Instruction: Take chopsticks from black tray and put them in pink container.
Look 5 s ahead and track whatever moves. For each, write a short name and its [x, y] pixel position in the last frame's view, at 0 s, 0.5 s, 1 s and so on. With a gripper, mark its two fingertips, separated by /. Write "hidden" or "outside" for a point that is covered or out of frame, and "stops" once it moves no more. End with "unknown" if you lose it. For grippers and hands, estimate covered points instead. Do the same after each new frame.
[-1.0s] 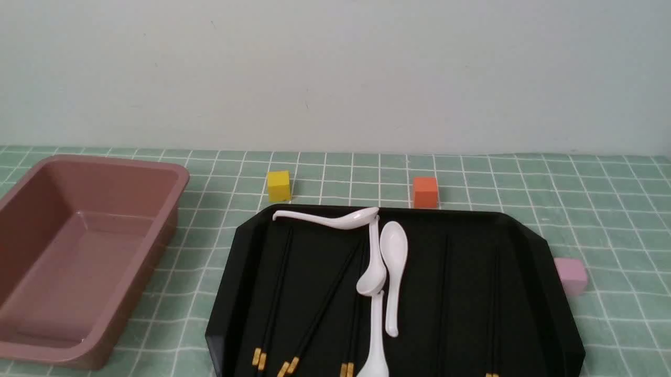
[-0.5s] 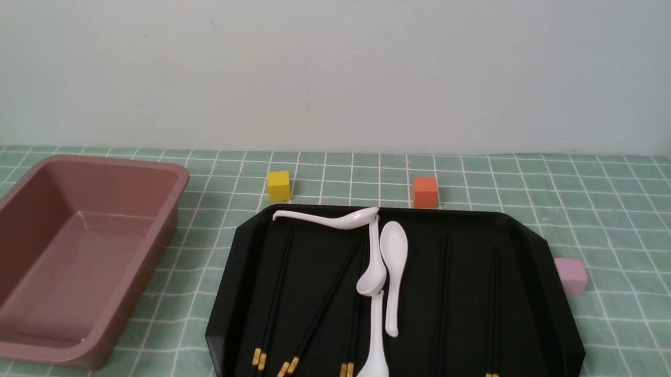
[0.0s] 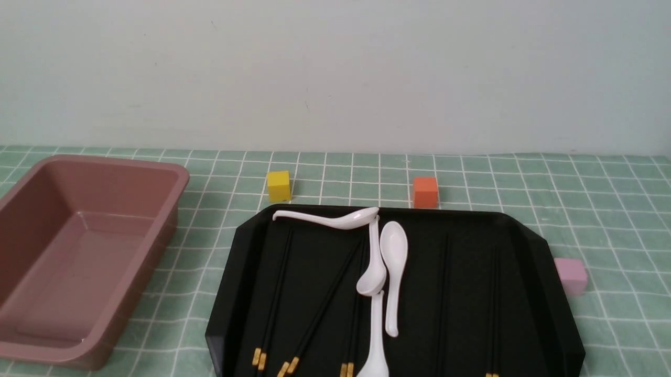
black chopstick with gold band: [272, 301] [272, 301] [272, 301] [272, 301] [272, 301] [272, 301] [272, 301] [272, 301] [270, 284] [220, 214] [53, 204]
black chopstick with gold band: [276, 303] [276, 303] [276, 303] [276, 303] [276, 303] [276, 303] [276, 303] [276, 303] [274, 286] [226, 216] [59, 206]
robot's left gripper: outside outside outside [27, 353]/[19, 341] [133, 358]/[133, 358] [237, 357]/[238, 357] [251, 328]/[277, 330] [260, 331]/[285, 334] [266, 331]/[276, 332] [221, 216]/[233, 215] [37, 225]/[50, 222]

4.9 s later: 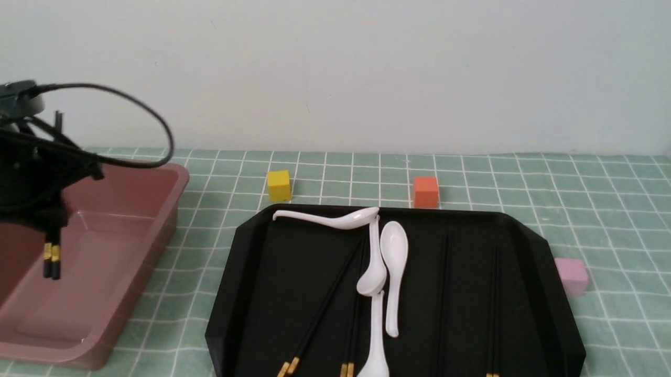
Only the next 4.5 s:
black chopstick with gold band: [52, 195] [54, 242] [44, 278] stops
black chopstick with gold band: [59, 196] [61, 244] [61, 279] stops
robot's left gripper: [48, 218]/[61, 215] [41, 253]/[66, 251] [30, 222]/[30, 222] [37, 315]/[37, 315] outside outside outside outside stops

